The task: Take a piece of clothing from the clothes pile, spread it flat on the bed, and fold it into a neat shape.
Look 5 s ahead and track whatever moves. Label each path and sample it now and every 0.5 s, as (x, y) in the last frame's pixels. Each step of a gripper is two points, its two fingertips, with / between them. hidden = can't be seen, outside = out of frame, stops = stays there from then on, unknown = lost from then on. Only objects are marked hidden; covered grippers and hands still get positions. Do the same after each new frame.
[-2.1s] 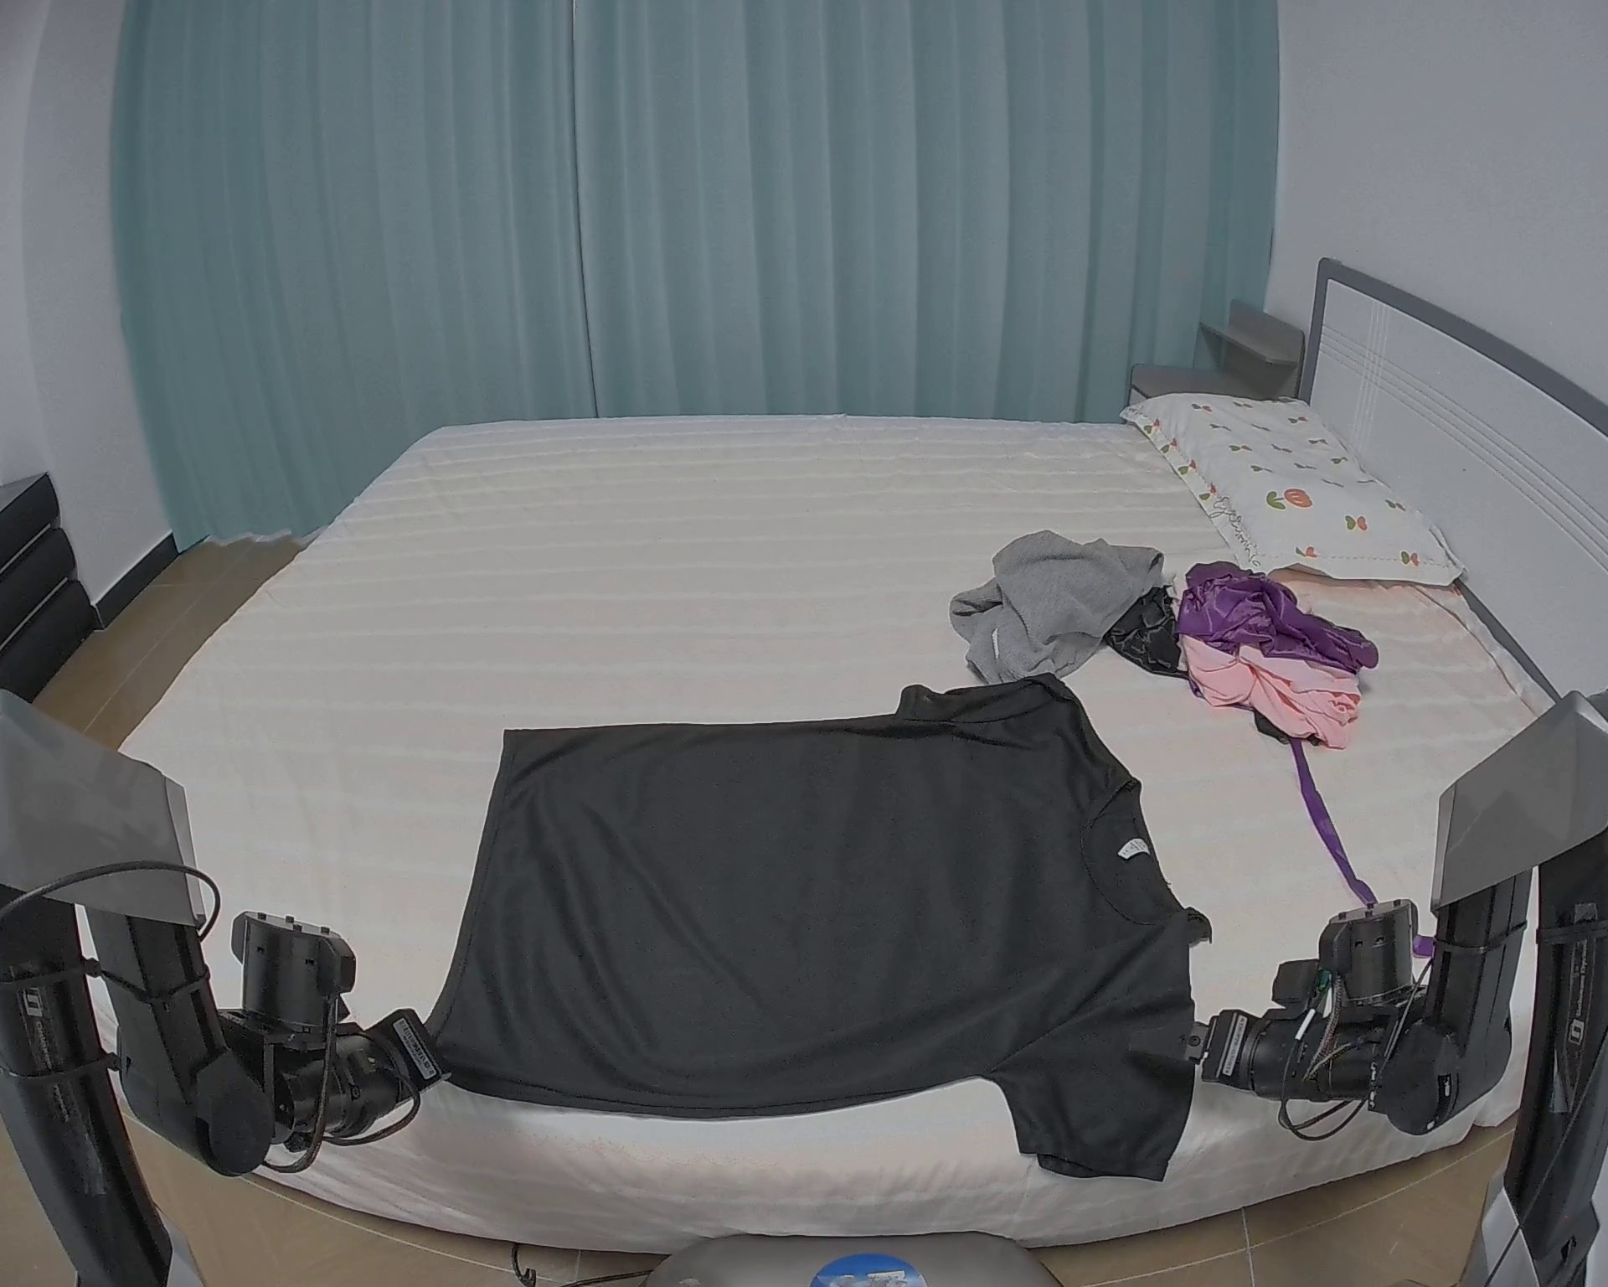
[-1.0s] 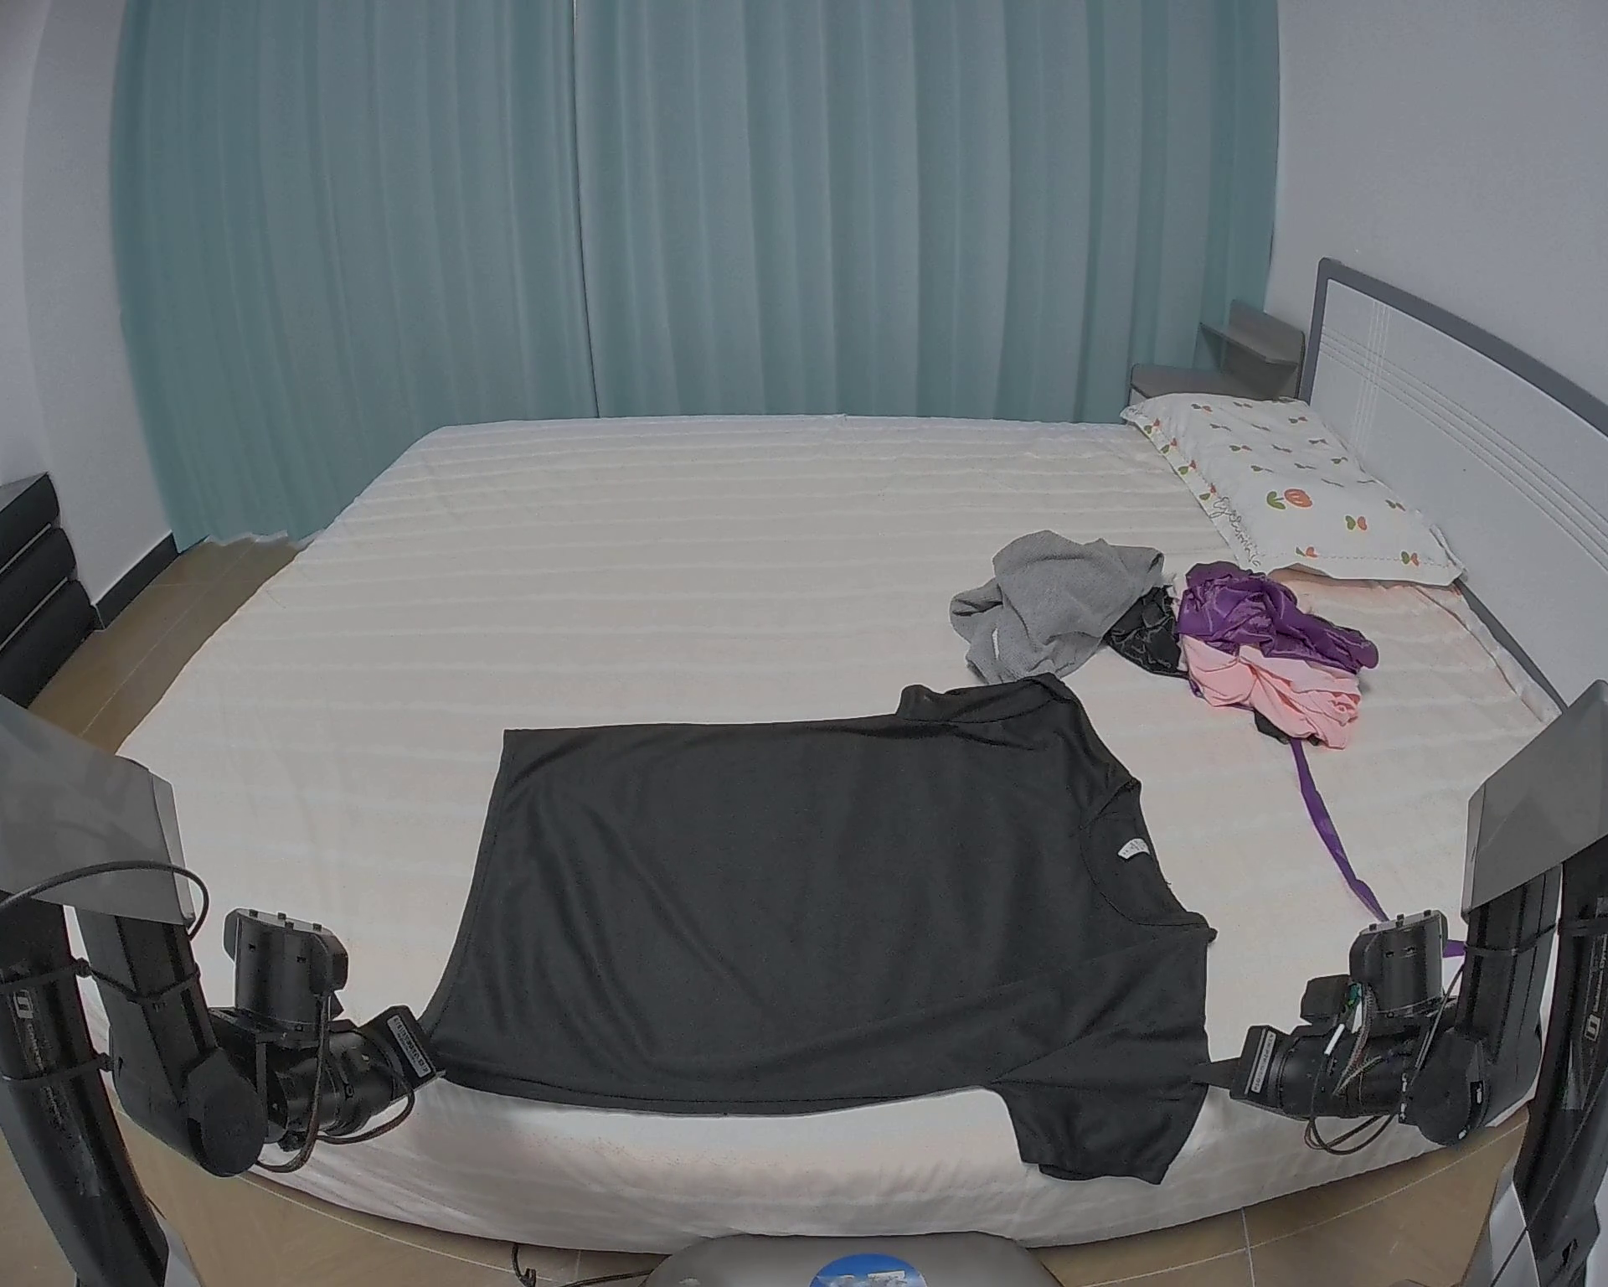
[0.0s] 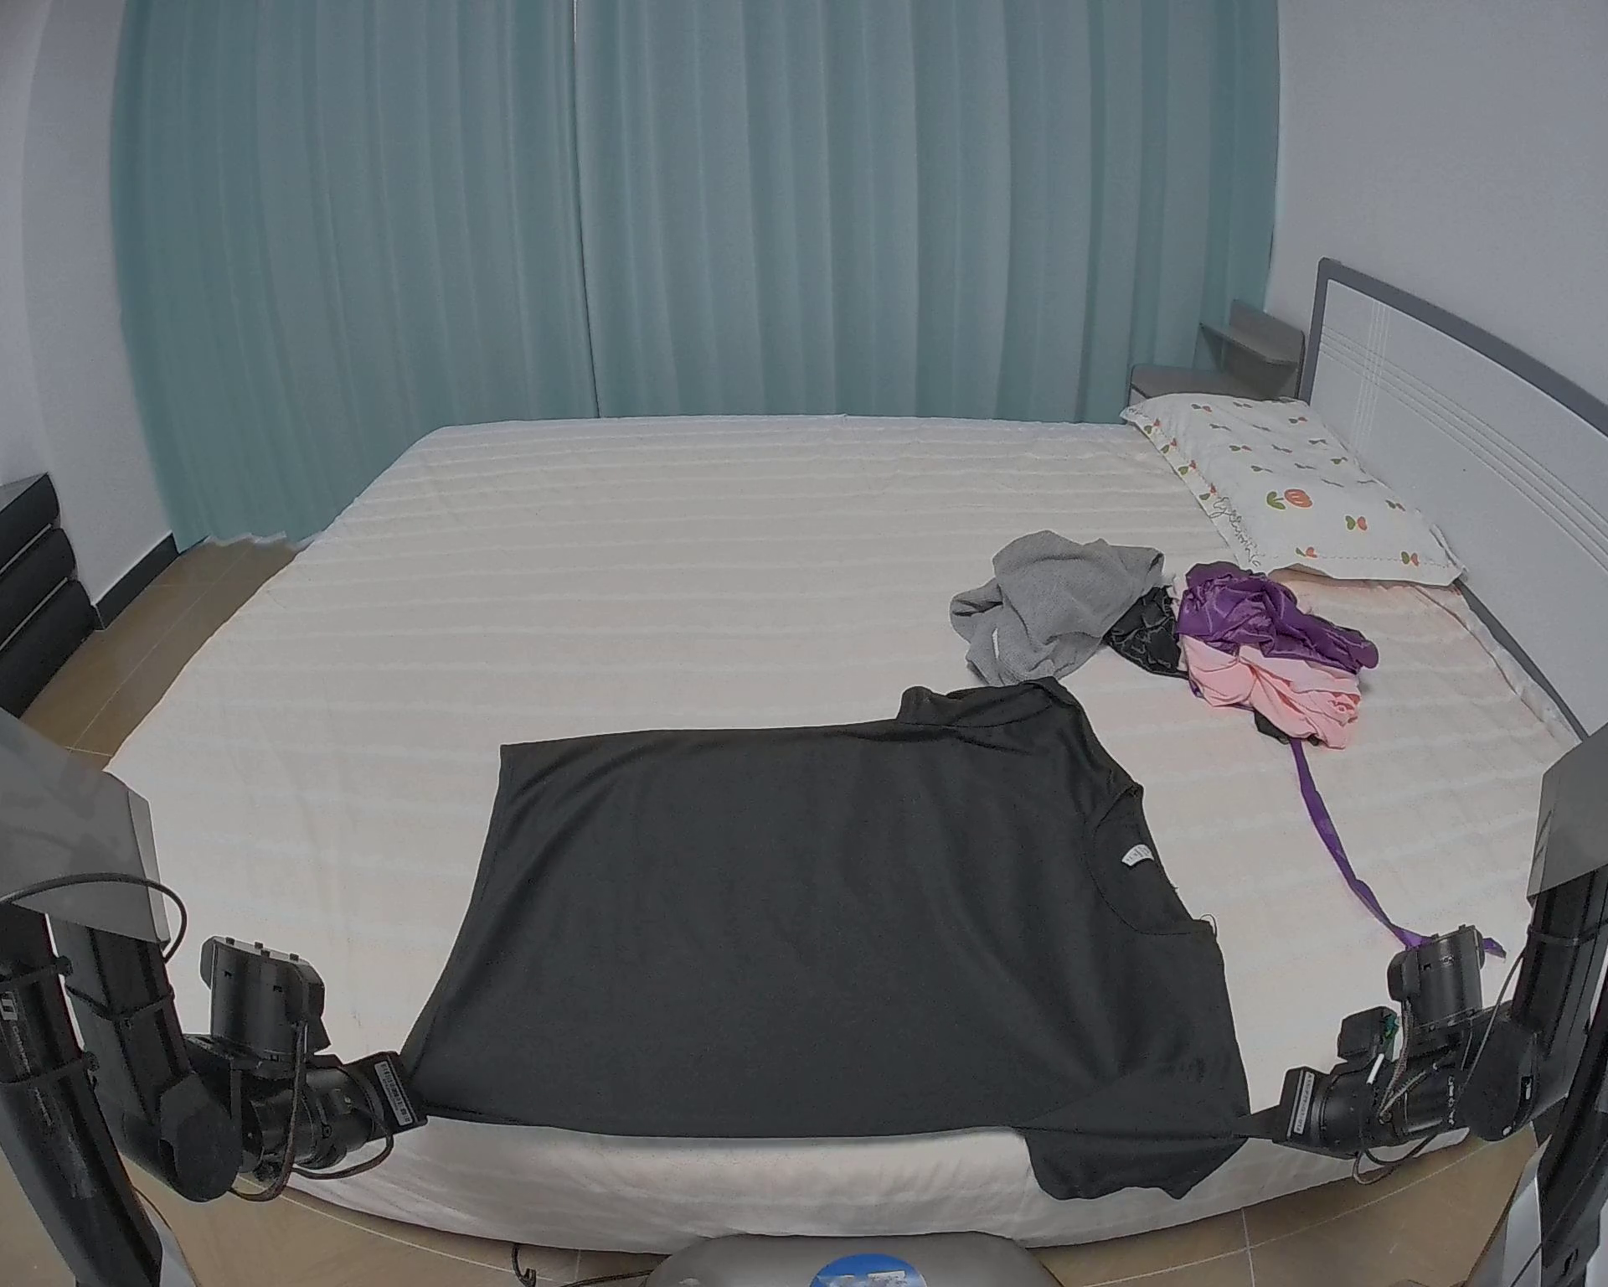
black T-shirt: (844, 935) (846, 963) (846, 978) (842, 973) (839, 968) (839, 950) (839, 945) stops
robot's left gripper: (403, 1096)/(409, 1094) (395, 1136)/(401, 1135) (379, 1173)/(386, 1173) (368, 1186)/(375, 1187) (371, 1084)/(377, 1082) (371, 1037)/(378, 1034) (386, 1025)/(392, 1022) (391, 1003)/(397, 1000) (387, 1006)/(393, 1003) (410, 1000)/(416, 996) (409, 987)/(414, 983)
robot's right gripper: (1239, 1129)/(1243, 1131) (1256, 1143)/(1260, 1143) (1272, 1164)/(1277, 1165) (1286, 1171)/(1291, 1171) (1289, 1087)/(1293, 1087) (1283, 1021)/(1287, 1021) (1275, 993)/(1279, 993) (1259, 984)/(1263, 985) (1259, 977)/(1263, 978) (1238, 950)/(1243, 951) (1215, 951)/(1220, 952)

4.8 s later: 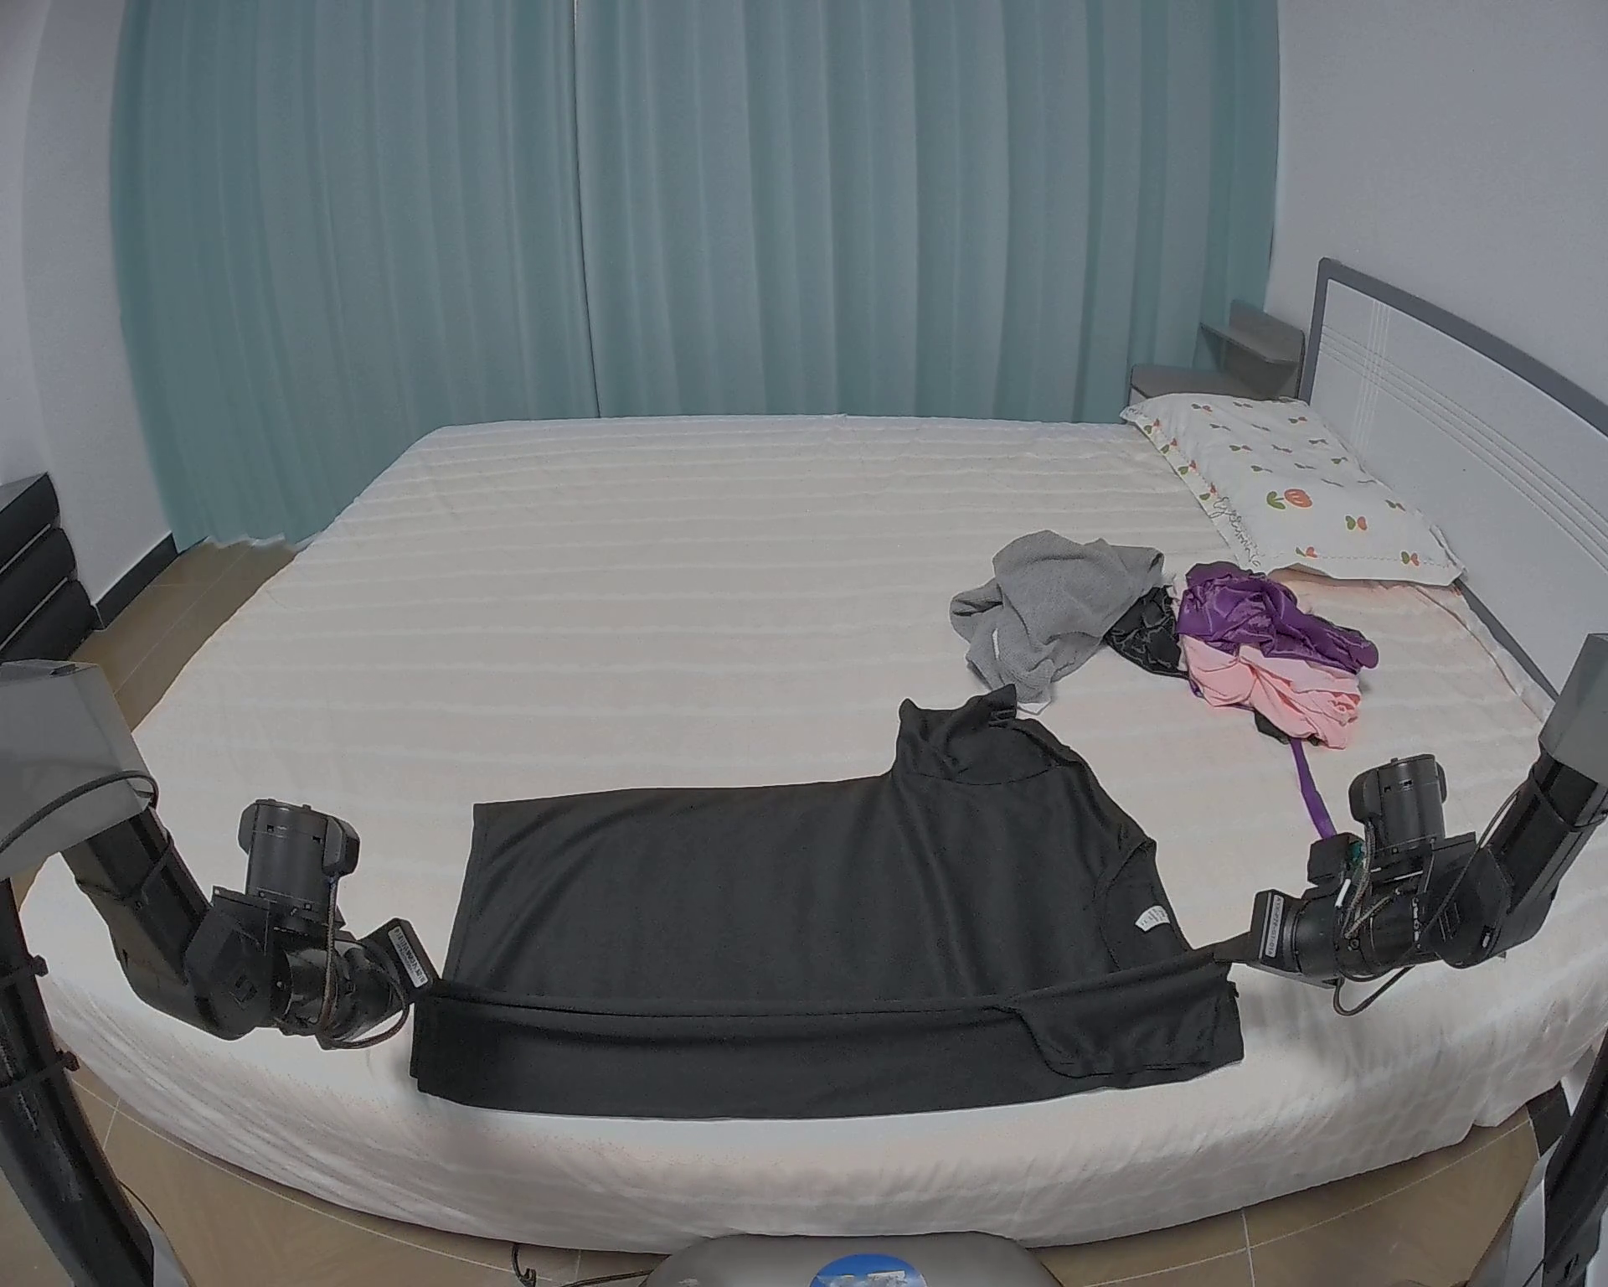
black T-shirt: (837, 935) (837, 935) (837, 935) (837, 935) (837, 939) (837, 959) stops
robot's left gripper: (413, 991)/(418, 988) (419, 990)/(424, 987) (437, 1000)/(443, 997) (404, 1022)/(486, 964) (386, 1002)/(458, 928) (396, 1007)/(463, 926) (429, 1034)/(505, 958) (445, 1043)/(529, 976) (416, 992)/(484, 916) (428, 1000)/(499, 927) (451, 993)/(480, 968)
robot's right gripper: (1222, 953)/(1226, 955) (1212, 943)/(1216, 944) (1191, 942)/(1195, 943) (1145, 924)/(1219, 957) (1161, 903)/(1223, 966) (1164, 925)/(1224, 987) (1161, 931)/(1221, 992) (1157, 938)/(1218, 998) (1155, 940)/(1217, 1000) (1154, 949)/(1217, 1006) (1153, 955)/(1217, 1011)

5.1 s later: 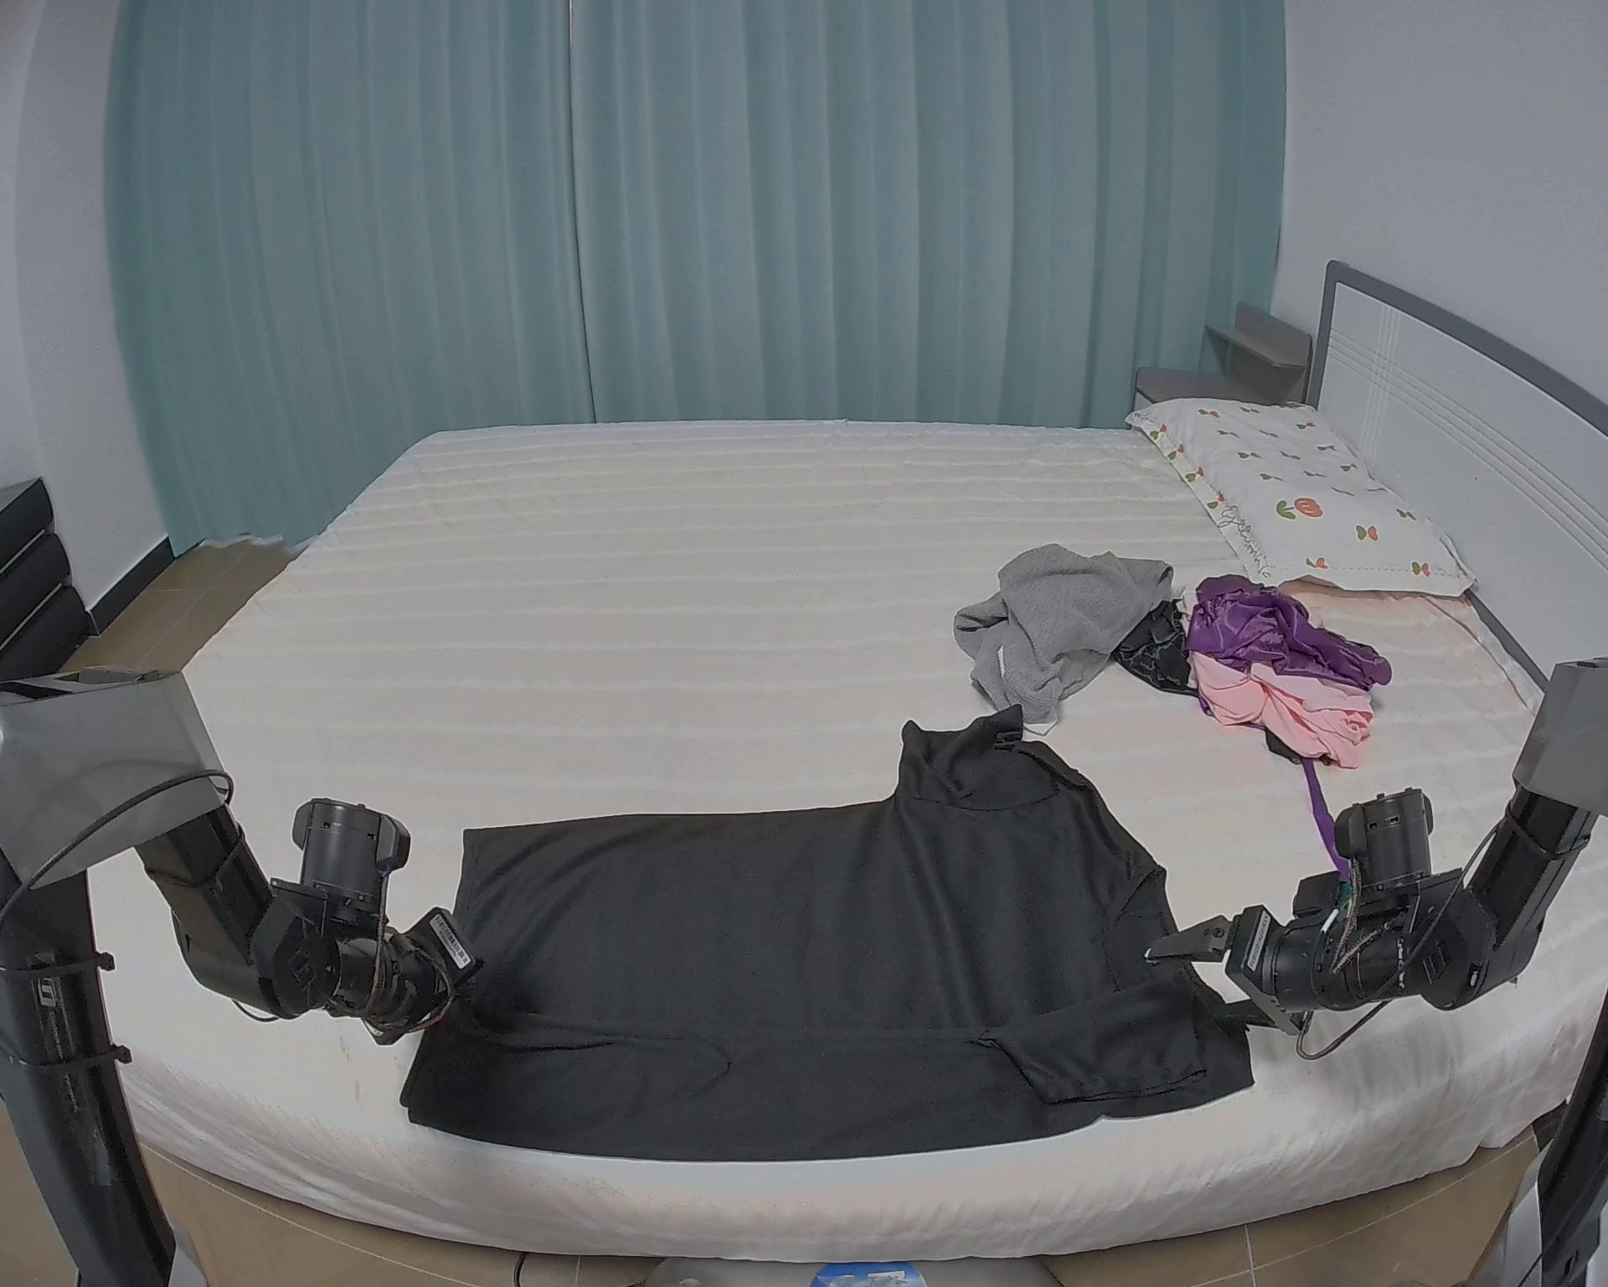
black T-shirt: (837, 968) (837, 968) (837, 968) (837, 968) (837, 968) (837, 968) (837, 968) (832, 973) (819, 987) (807, 1000) (807, 1000)
robot's left gripper: (460, 988)/(469, 981) (443, 993)/(448, 989) (443, 991)/(447, 987) (443, 990)/(447, 986) (443, 993)/(447, 989) (409, 1024)/(476, 960) (386, 998)/(452, 917) (388, 994)/(451, 908) (389, 988)/(450, 901) (387, 982)/(448, 894) (402, 912)/(463, 828)
robot's right gripper: (1154, 955)/(1218, 1011) (1148, 966)/(1216, 1008) (1138, 962)/(1208, 995) (1160, 979)/(1174, 985) (1180, 977)/(1183, 979) (1151, 956)/(1216, 994) (1168, 927)/(1224, 981) stops

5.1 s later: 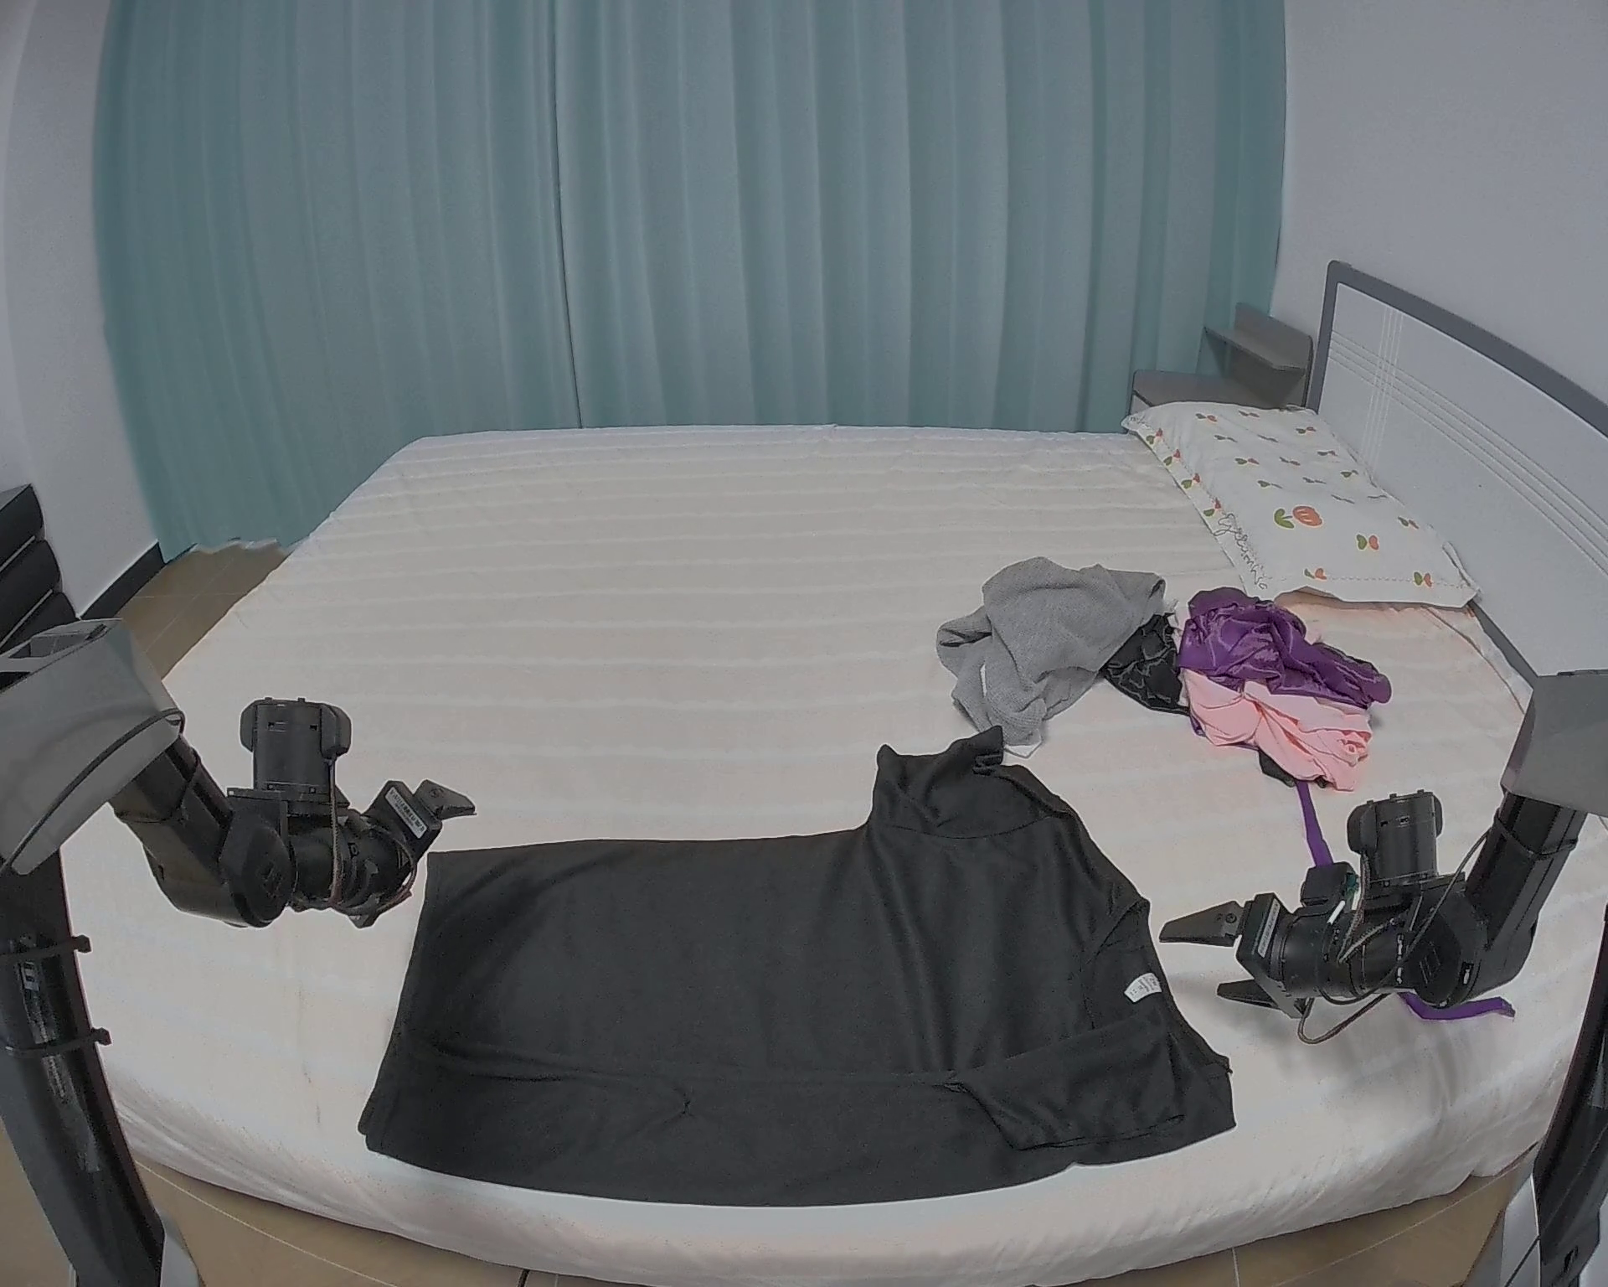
robot's left gripper: (406, 892)/(467, 812) (433, 849)/(500, 794) (428, 852)/(492, 800) (426, 865)/(492, 816) (434, 845)/(438, 842) (429, 840)/(433, 837) (429, 845)/(433, 842) (429, 845)/(433, 842) (426, 836)/(429, 833) (411, 812)/(414, 808) (399, 793)/(403, 789)
robot's right gripper: (1164, 935)/(1221, 989) (1161, 942)/(1217, 997) (1159, 947)/(1216, 1001) (1159, 948)/(1215, 1002) (1135, 901)/(1199, 950) (1066, 793)/(1139, 835) (1003, 783)/(1082, 803) (1008, 785)/(1058, 799) (1044, 792)/(1048, 794) (1066, 757)/(1070, 759) (1085, 738)/(1089, 741)

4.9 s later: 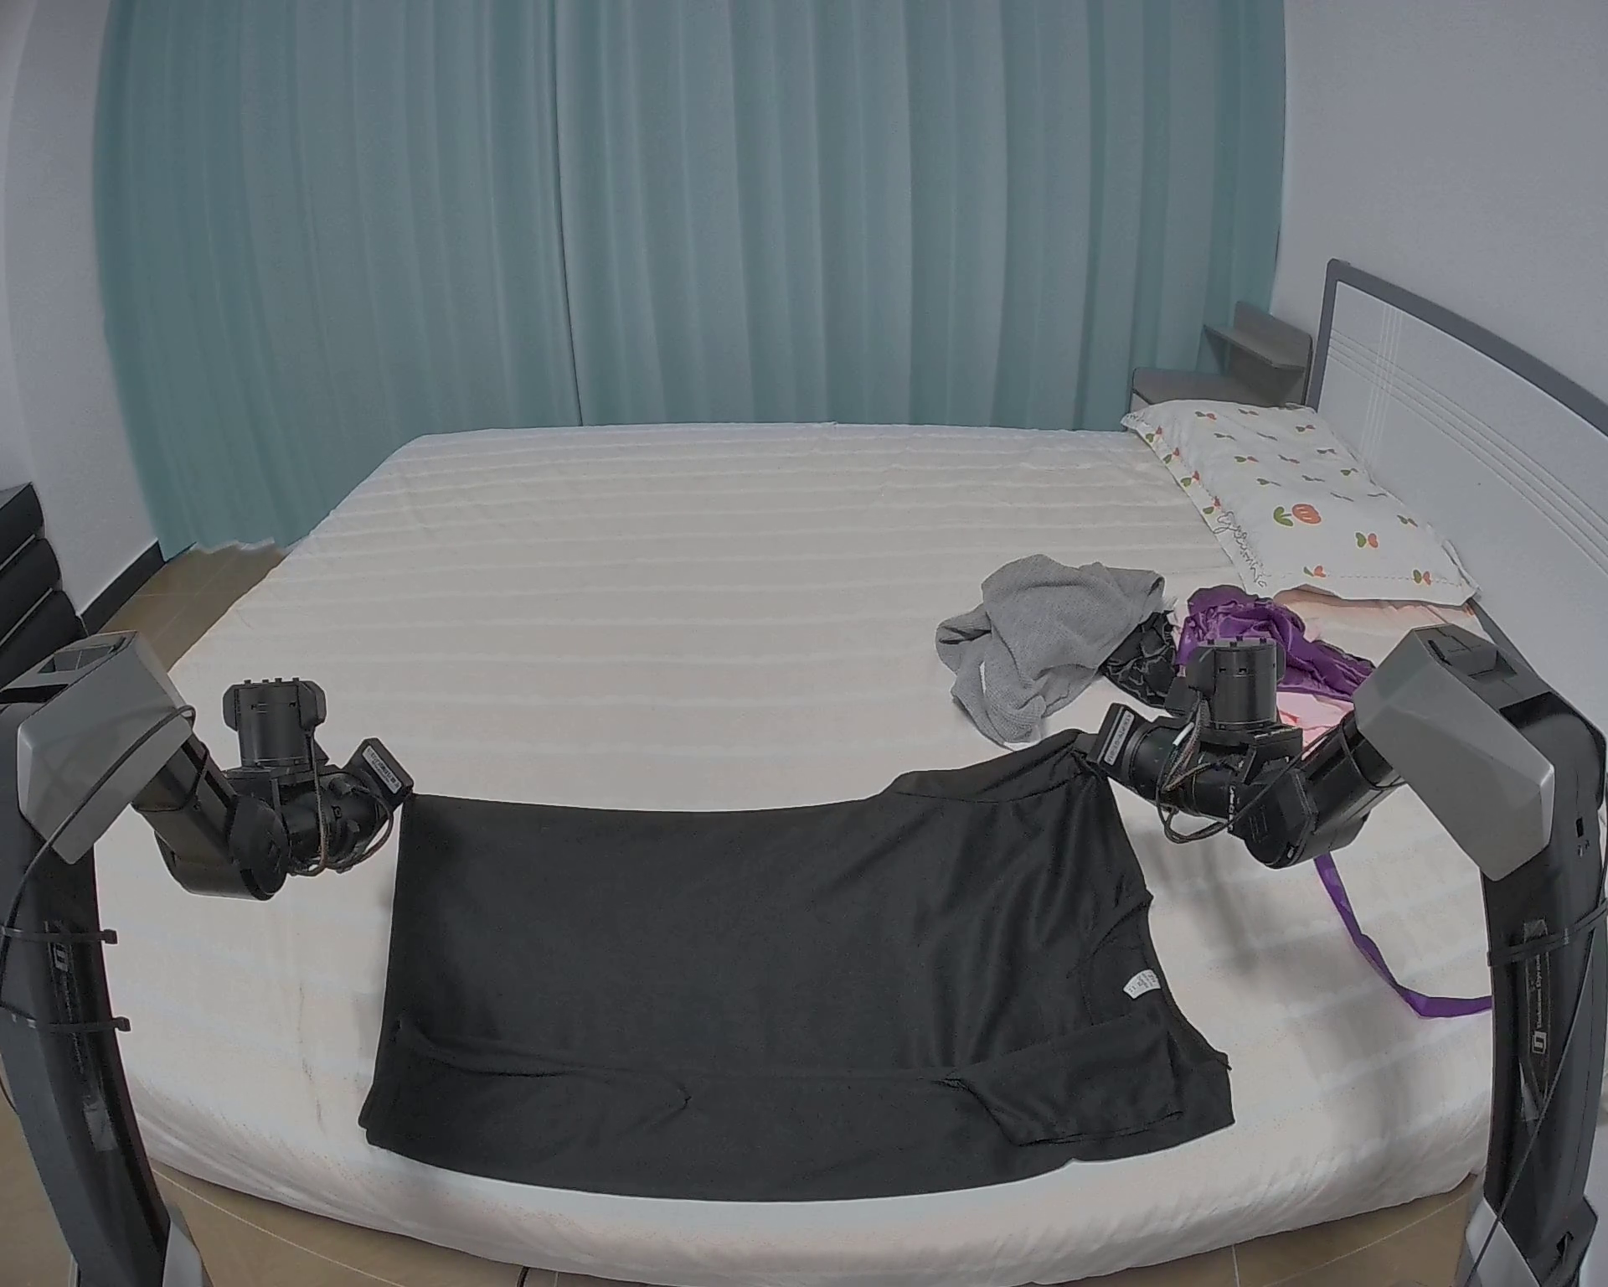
black T-shirt: (796, 983) (796, 975) (794, 975) (794, 983) (794, 982) (794, 991) (799, 1027) (803, 1047) (801, 1056) stops
robot's left gripper: (404, 796)/(407, 792) (390, 790)/(394, 785) (389, 783)/(392, 779) (394, 791)/(398, 787) (390, 789)/(393, 785) (388, 798)/(392, 794) (388, 850)/(391, 846) (395, 929)/(398, 926) (362, 926)/(365, 922) (369, 966)/(372, 963) (340, 1002)/(405, 945)
robot's right gripper: (1081, 746)/(1085, 748) (1104, 729)/(1108, 732) (1111, 736)/(1116, 739) (1101, 771)/(1105, 774) (1117, 772)/(1120, 775) (1132, 794)/(1136, 797) (1143, 863)/(1147, 866) (1151, 928)/(1155, 931) (1177, 927)/(1180, 930) (1166, 981)/(1170, 982) (1155, 948)/(1223, 976)

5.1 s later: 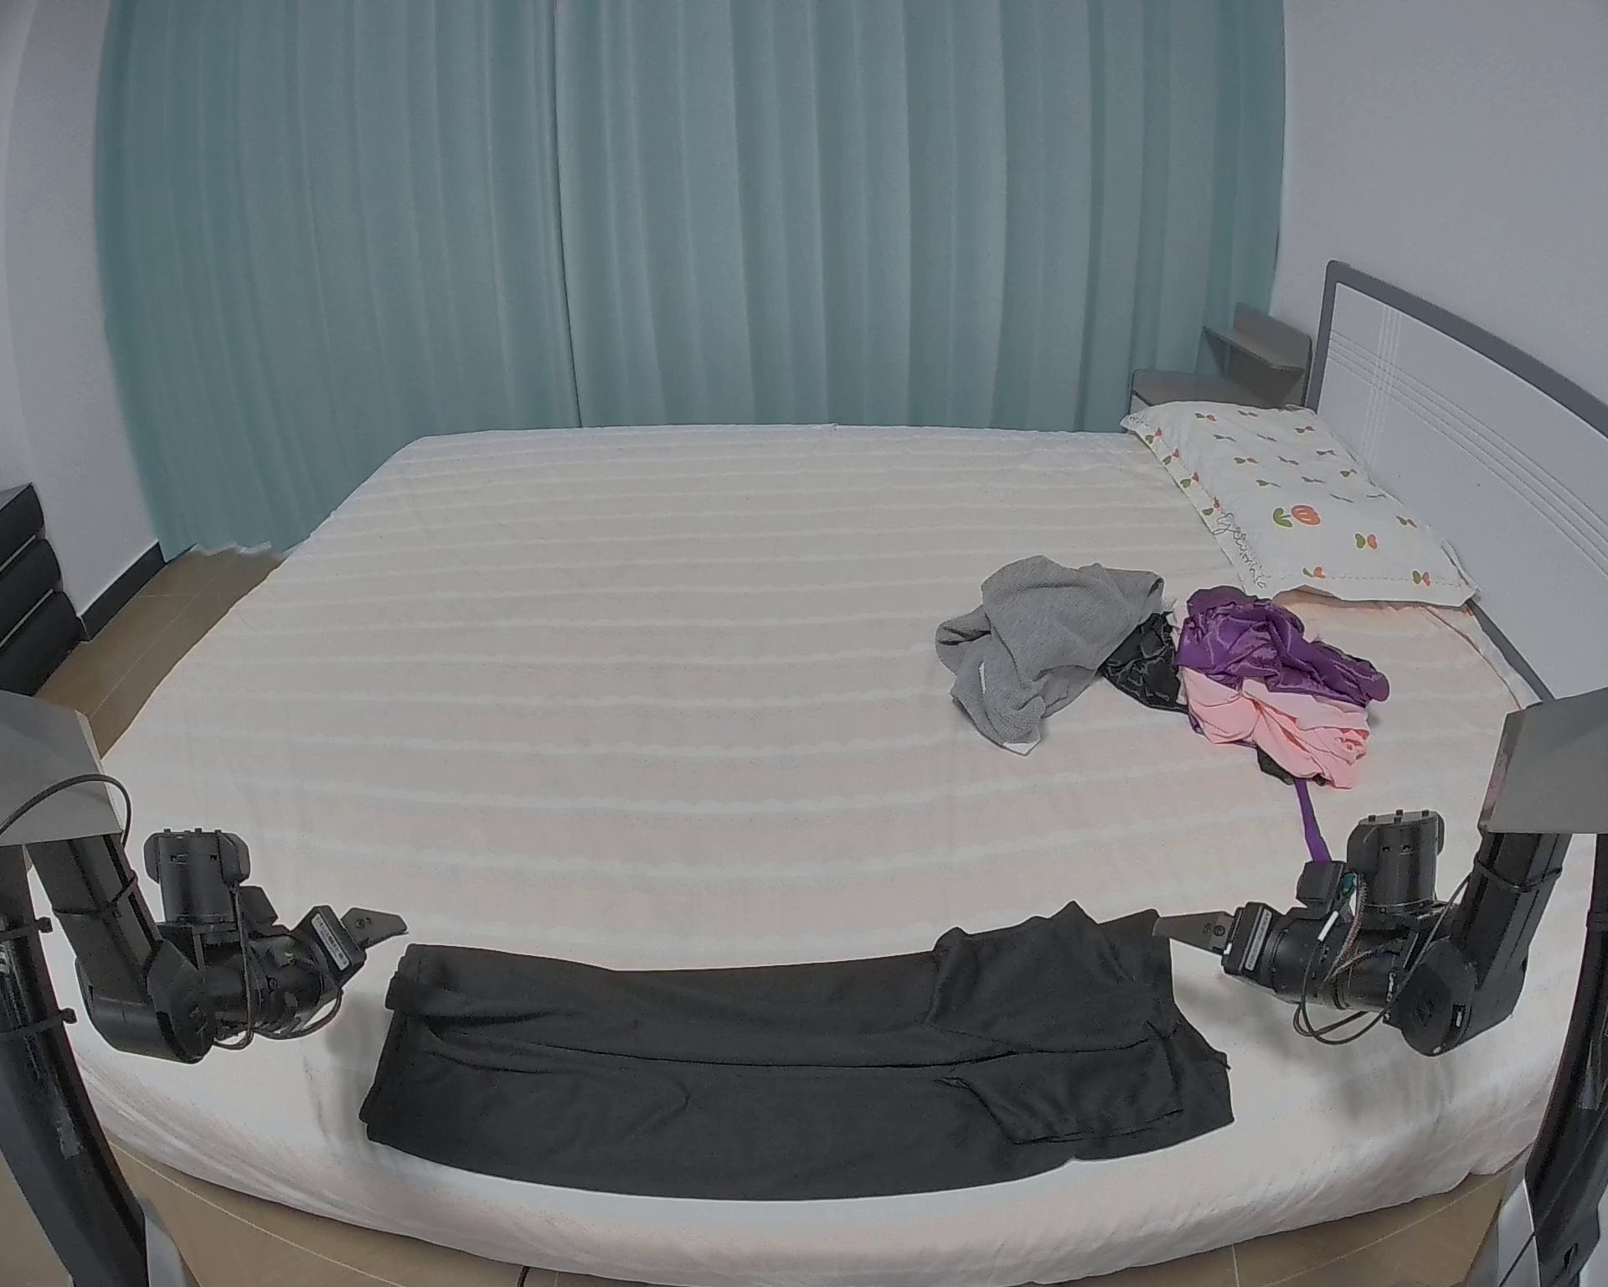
robot's left gripper: (340, 989)/(402, 929) (376, 960)/(447, 906) (421, 943)/(425, 940) (410, 928)/(413, 924) (410, 931)/(414, 927) (397, 946)/(430, 908) (367, 972)/(427, 897) (381, 994)/(441, 934) (398, 958)/(402, 954) (398, 938)/(402, 934) (397, 936)/(401, 932)
robot's right gripper: (1160, 928)/(1225, 961) (1142, 906)/(1203, 950) (1127, 908)/(1188, 952) (1118, 919)/(1162, 950) (1154, 915)/(1158, 918) (1149, 909)/(1170, 925) (1159, 870)/(1216, 936) (1156, 910)/(1219, 979) (1123, 937)/(1195, 1003) (1097, 959)/(1173, 1021) (1132, 985)/(1139, 989)

